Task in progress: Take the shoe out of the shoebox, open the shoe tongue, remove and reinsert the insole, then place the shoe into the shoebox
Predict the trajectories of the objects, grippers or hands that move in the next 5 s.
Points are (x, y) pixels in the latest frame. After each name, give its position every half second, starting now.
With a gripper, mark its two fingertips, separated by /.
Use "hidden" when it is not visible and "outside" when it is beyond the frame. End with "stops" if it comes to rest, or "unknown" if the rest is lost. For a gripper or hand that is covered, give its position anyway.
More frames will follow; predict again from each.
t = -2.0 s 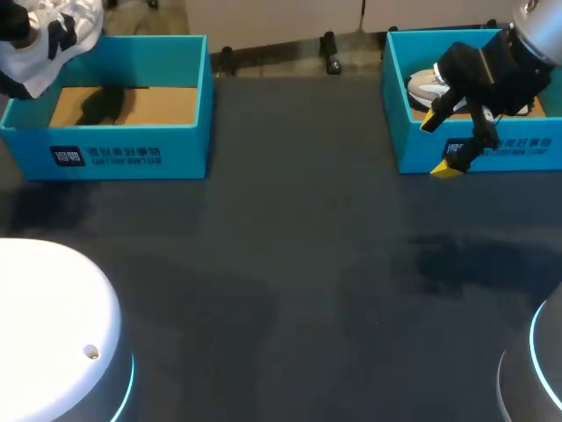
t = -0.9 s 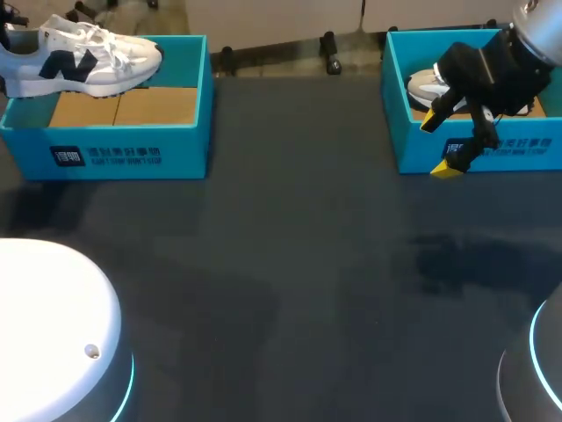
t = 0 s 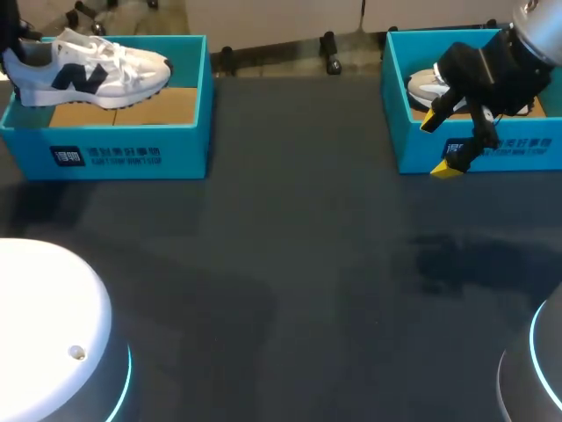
white sneaker with black logo: (89, 73) (105, 90) (110, 98) (115, 108) (116, 117) (117, 126) stops
robot's left gripper: (14, 72)/(6, 71) (35, 87)/(27, 86) (47, 101)/(39, 100) (48, 111)/(40, 110) (51, 123)/(44, 121) (53, 131)/(46, 129) (57, 136)/(48, 134) (62, 131)/(44, 127) (61, 115)/(41, 112) (58, 100)/(35, 97) (62, 89)/(31, 88)
robot's right gripper: (436, 175)/(426, 134) (436, 175)/(426, 134) (436, 175)/(426, 134) (436, 175)/(426, 134) (436, 175)/(426, 134) (436, 175)/(426, 134) (436, 175)/(426, 134) (436, 175)/(426, 134) (436, 175)/(426, 134) (436, 175)/(427, 134) (450, 143)/(449, 102)

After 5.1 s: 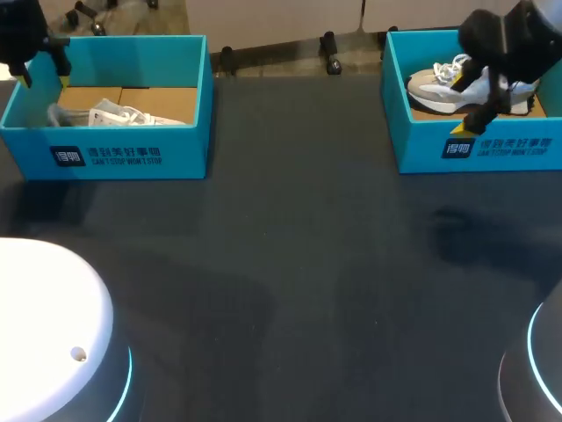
robot's left gripper: (63, 85)/(31, 85) (62, 74)/(25, 80) (60, 67)/(21, 77) (62, 55)/(13, 68) stops
robot's right gripper: (457, 134)/(457, 93) (473, 106)/(482, 71) (479, 77)/(508, 51) (481, 69)/(514, 47) (481, 69)/(514, 46) (494, 54)/(534, 42) (493, 45)/(538, 46) (499, 45)/(545, 48) (503, 53)/(549, 56) (506, 50)/(549, 54) (509, 47)/(551, 50)

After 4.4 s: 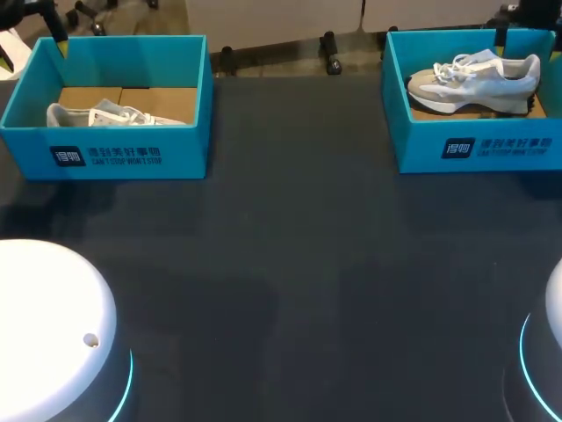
robot's right gripper: (504, 54)/(548, 57) (509, 45)/(551, 48) (515, 50)/(554, 51) (522, 52)/(550, 52) (523, 60)/(549, 60) (527, 65)/(547, 65) (525, 72)/(543, 72) (525, 80)/(543, 79) (523, 82)/(541, 82) (526, 82)/(545, 81) (522, 87)/(541, 87)

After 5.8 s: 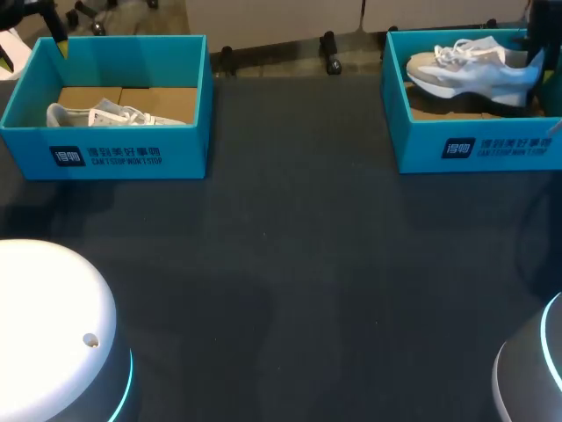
white and beige sneaker: (475, 71) (478, 50) (482, 29) (481, 19) (471, 23) (456, 32) (430, 53) (399, 82) (367, 111) (335, 150) (310, 185)
robot's right gripper: (535, 81)/(541, 81) (541, 54)/(547, 54) (550, 31)/(557, 30) (556, 21)/outside (554, 21)/outside (536, 32)/(544, 32) (515, 49)/(524, 49) (489, 76)/(498, 75) (460, 111)/(470, 110) (428, 153)/(438, 153) (411, 190)/(421, 190)

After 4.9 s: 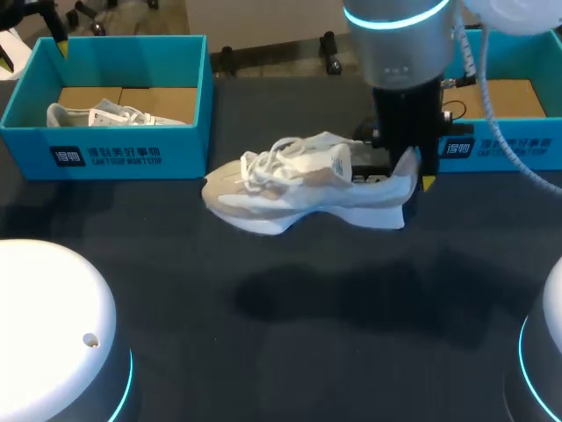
white and beige sneaker: (311, 186) (308, 185) (301, 206) (293, 227) (289, 245) (297, 251) (306, 257) stops
robot's right gripper: (412, 188)/(423, 188) (410, 189)/(420, 189) (409, 195)/(419, 194) (380, 222)/(388, 221) (374, 245)/(382, 245) (382, 257)/(390, 258) (379, 261)/(392, 262) (359, 250)/(406, 252) (354, 239)/(401, 224) (349, 233)/(385, 204) (359, 234)/(394, 205)

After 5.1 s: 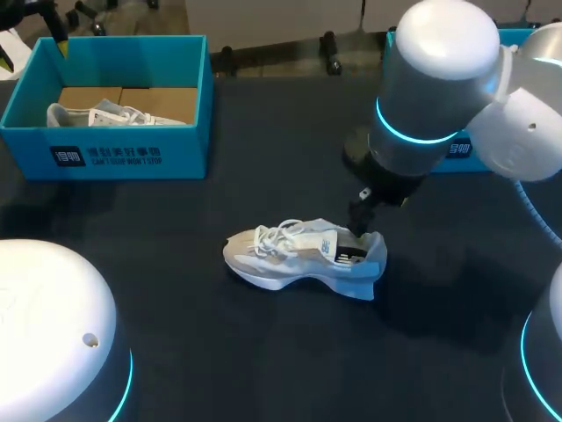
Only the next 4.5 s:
robot's right gripper: (359, 234)/(394, 205) (358, 218)/(381, 183) (373, 217)/(379, 176) (375, 218)/(380, 178) (406, 219)/(398, 179) (426, 234)/(415, 192) (425, 243)/(412, 202) (425, 243)/(412, 202) (436, 249)/(430, 207) (444, 267)/(439, 226)

